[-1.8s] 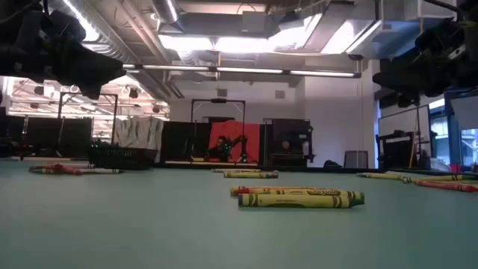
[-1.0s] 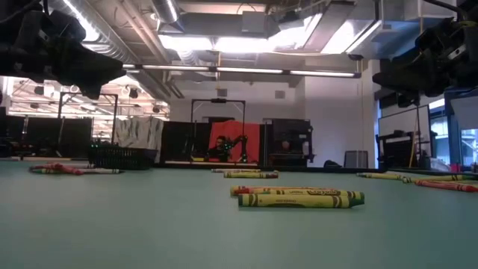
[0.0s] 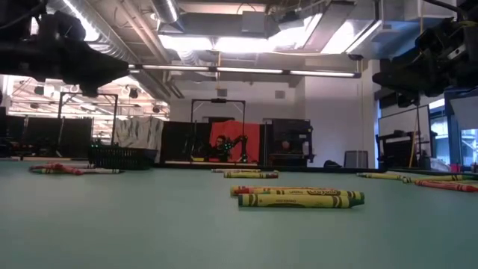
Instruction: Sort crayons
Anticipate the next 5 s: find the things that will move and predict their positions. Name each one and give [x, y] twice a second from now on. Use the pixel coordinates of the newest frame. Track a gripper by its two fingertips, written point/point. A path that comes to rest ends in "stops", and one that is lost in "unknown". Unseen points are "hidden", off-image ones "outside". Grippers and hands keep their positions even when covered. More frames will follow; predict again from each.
yellow-wrapped crayon: [381, 176] [381, 176] [381, 176] [381, 176] [381, 176] [381, 176] [381, 176] [382, 176] [382, 176] [380, 176] [353, 156]
robot's left gripper: [131, 71]/[128, 66] [131, 55]/[131, 50] [140, 49]/[139, 44] [153, 51]/[152, 45] [156, 33]/[155, 27] [153, 24]/[153, 19] [153, 24]/[153, 19] [153, 24]/[153, 19] [153, 24]/[153, 19] [153, 24]/[153, 19] [157, 25]/[157, 21]
robot's right gripper: [374, 81]/[374, 81] [366, 83]/[366, 83] [367, 86]/[367, 86] [349, 115]/[350, 115] [361, 135]/[364, 134] [373, 169]/[377, 167] [372, 177]/[375, 176] [373, 170]/[375, 169] [377, 176]/[379, 174] [376, 182]/[377, 181] [343, 153]/[343, 152]

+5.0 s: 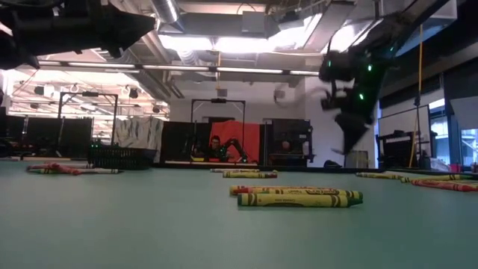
yellow-wrapped crayon: [353, 156] [264, 163] hidden hidden hidden hidden hidden hidden hidden hidden hidden
green crayon: [379, 176] [379, 176] [379, 176] [379, 176] [379, 176] [379, 176] [379, 176] [379, 175] [370, 167] [325, 129] [281, 91]
robot's left gripper: [157, 25]/[157, 21] [195, 46]/[196, 45] [209, 62]/[211, 61] [208, 65]/[210, 64] [208, 65]/[210, 64] [208, 65]/[210, 64] [208, 65]/[210, 64] [208, 65]/[210, 64] [208, 64]/[210, 63] [208, 65]/[210, 64] [213, 80]/[214, 79]
robot's right gripper: [343, 153]/[343, 152] [281, 100]/[281, 100] [271, 121]/[272, 122] [332, 140]/[334, 138] [362, 161]/[365, 159] [366, 171]/[369, 169] [369, 180]/[372, 178] [370, 179]/[371, 179] [365, 168]/[365, 168] [324, 132]/[324, 133] [274, 83]/[274, 83]

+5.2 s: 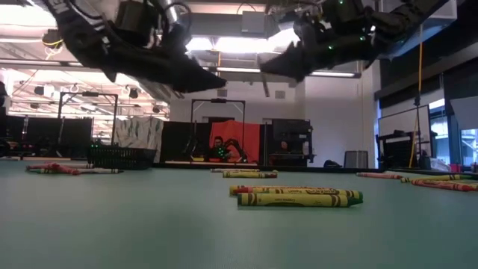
green crayon: [263, 75] [246, 74] [229, 94] [179, 175] [139, 174] [111, 174] [98, 173] [90, 173] [96, 172] [128, 144] [157, 107]
robot's left gripper: [226, 86]/[226, 84] [242, 84]/[242, 82] [245, 78]/[246, 76] [240, 89]/[241, 88] [222, 99]/[223, 98] [177, 127]/[178, 126] [97, 152]/[100, 152] [94, 169]/[98, 169] [99, 175]/[100, 175] [132, 147]/[132, 147] [170, 89]/[170, 89]
robot's right gripper: [260, 68]/[260, 68] [243, 68]/[243, 68] [236, 62]/[236, 63] [239, 81]/[239, 81] [299, 121]/[301, 118] [303, 128]/[306, 126] [296, 122]/[299, 121] [295, 122]/[299, 120] stops

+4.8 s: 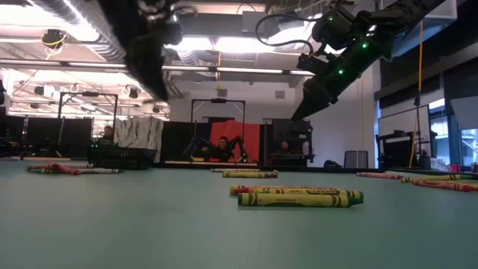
green crayon: [164, 102] [147, 114] hidden hidden hidden hidden hidden hidden hidden hidden hidden
robot's left gripper: [167, 96]/[167, 96] [149, 107]/[149, 107] [131, 129]/[131, 129] [136, 128]/[140, 129] [201, 95]/[203, 94] [214, 66]/[214, 64] stops
robot's right gripper: [292, 120]/[296, 119] [292, 120]/[296, 119] [292, 120]/[295, 119] [292, 120]/[295, 119] [302, 124]/[305, 122] [336, 127]/[340, 125] [361, 159]/[366, 158] [370, 174]/[375, 172] [370, 177]/[376, 175] [368, 174]/[373, 173] [369, 179]/[374, 177]

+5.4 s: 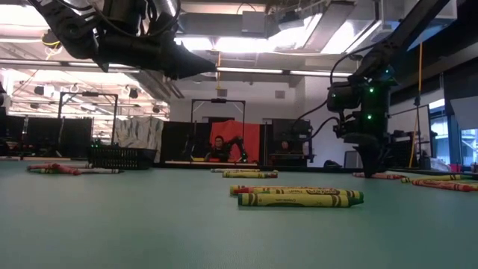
pink-wrapped crayon: [377, 176] [377, 154] [377, 133] [377, 120] hidden hidden hidden hidden hidden hidden hidden
robot's left gripper: [213, 68]/[214, 66] [213, 68]/[214, 66] [213, 68]/[214, 66] [213, 68]/[214, 66] [216, 59]/[216, 57] [217, 55]/[217, 53] [217, 56]/[217, 53] [217, 56]/[217, 54] [215, 69]/[214, 67] [214, 72]/[213, 71] [213, 78]/[211, 77]
robot's right gripper: [370, 179]/[372, 179] [357, 160]/[357, 160] [345, 127]/[345, 127] [404, 108]/[404, 109] outside outside outside [440, 96]/[438, 103] [372, 120]/[376, 120] [356, 131]/[360, 130] [349, 144]/[354, 142]

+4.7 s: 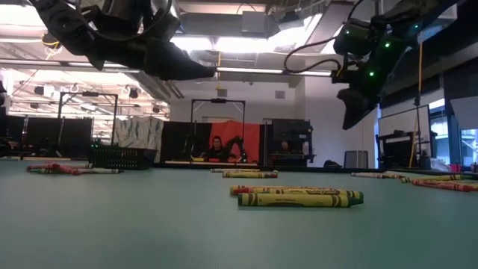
gray-wrapped black crayon: [370, 175] [370, 175] [370, 175] [367, 175] [341, 155] [302, 138] [237, 146] [182, 165] [156, 180] [146, 173] [143, 155]
robot's left gripper: [214, 74]/[213, 73] [213, 76]/[211, 74] [213, 73]/[210, 70] [212, 76]/[209, 74] [214, 70]/[212, 68] [215, 69]/[213, 62] [216, 72]/[215, 64] [218, 84]/[218, 77] [165, 143]/[155, 137] [151, 186]/[141, 186] [147, 184]/[146, 184]
robot's right gripper: [344, 129]/[348, 128] [358, 156]/[363, 153] [368, 175]/[372, 173] [369, 181]/[372, 180] [362, 170]/[363, 170] [298, 125]/[298, 125] [239, 79]/[239, 79] [227, 93]/[227, 93] [234, 114]/[235, 116] stops

